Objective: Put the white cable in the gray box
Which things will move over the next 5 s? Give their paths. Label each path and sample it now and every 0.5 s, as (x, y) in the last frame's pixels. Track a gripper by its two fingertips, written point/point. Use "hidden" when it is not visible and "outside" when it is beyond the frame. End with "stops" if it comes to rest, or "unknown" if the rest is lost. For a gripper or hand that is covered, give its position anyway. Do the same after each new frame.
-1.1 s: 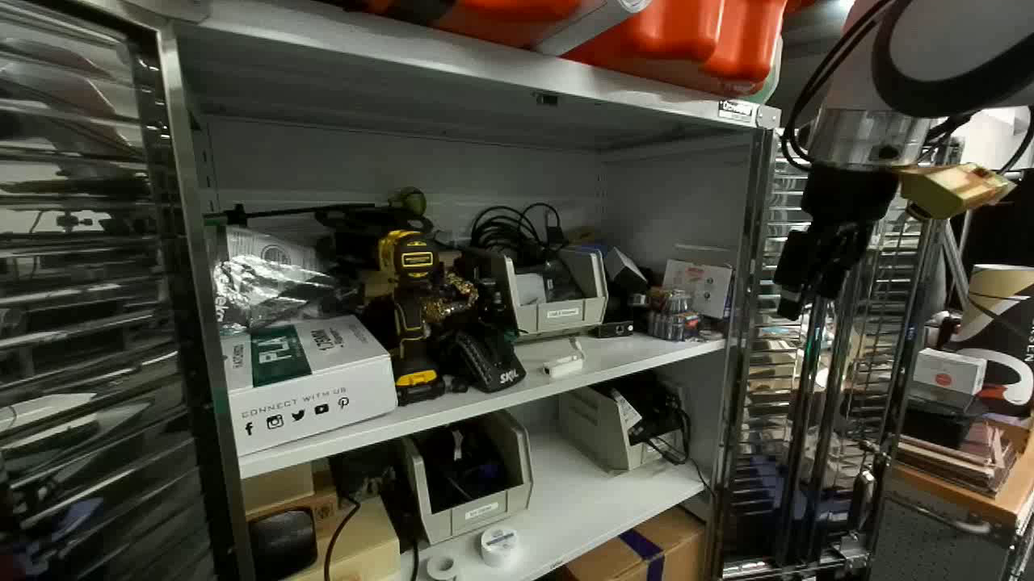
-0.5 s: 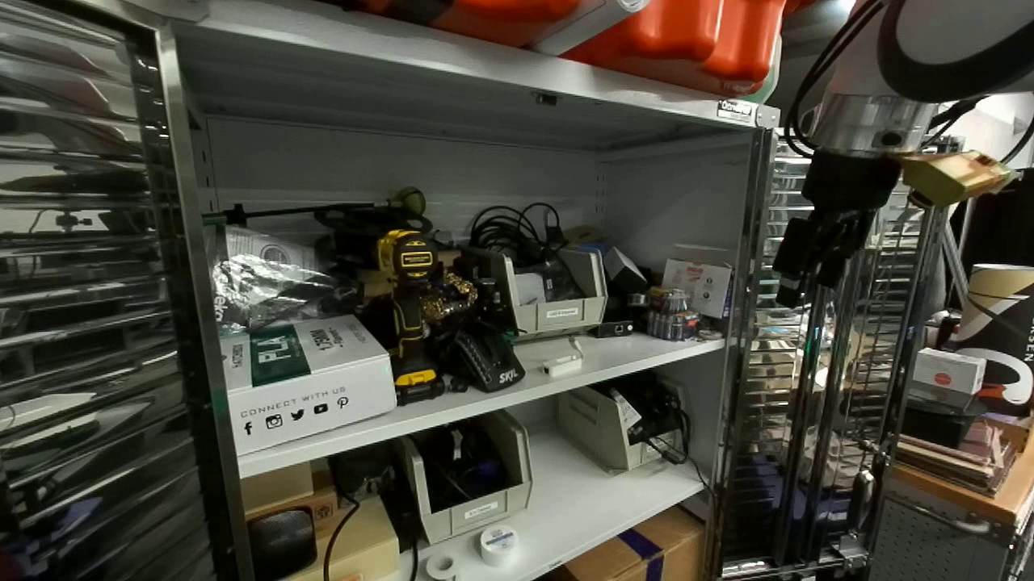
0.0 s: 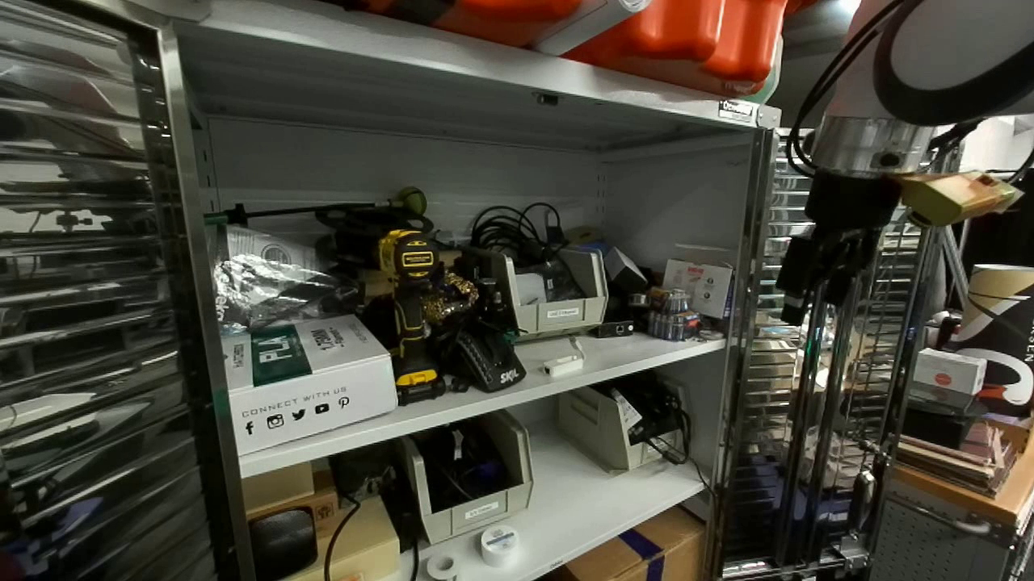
white cable adapter: (564, 361) (564, 361) (564, 361) (564, 361) (564, 361) (564, 361) (564, 361) (565, 359) (565, 357) (603, 352) (622, 324)
gripper: (831, 304)/(792, 323) (818, 346)/(761, 356) (743, 358)/(674, 352) (670, 347)/(610, 335) (617, 341)/(562, 329) (592, 350)/(541, 340) (581, 362)/(531, 352) (580, 368)/(536, 361) (576, 366)/(559, 364) (612, 363)/(595, 361) (631, 329)/(615, 322)

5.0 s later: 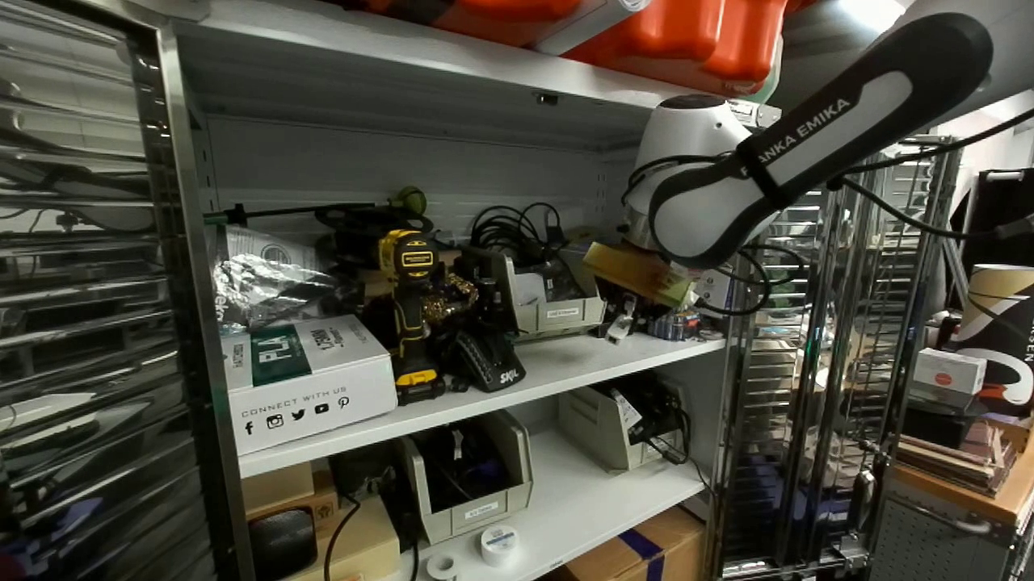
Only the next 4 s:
white cable adapter: (622, 324) (593, 289) hidden hidden hidden hidden hidden hidden hidden
gripper: (631, 329)/(615, 322) (604, 290)/(592, 280) (586, 256)/(577, 245) (555, 254)/(545, 242) (562, 258)/(536, 228) (586, 270)/(552, 239) (646, 316)/(600, 293) (690, 410)/(635, 389) (708, 504)/(642, 497)

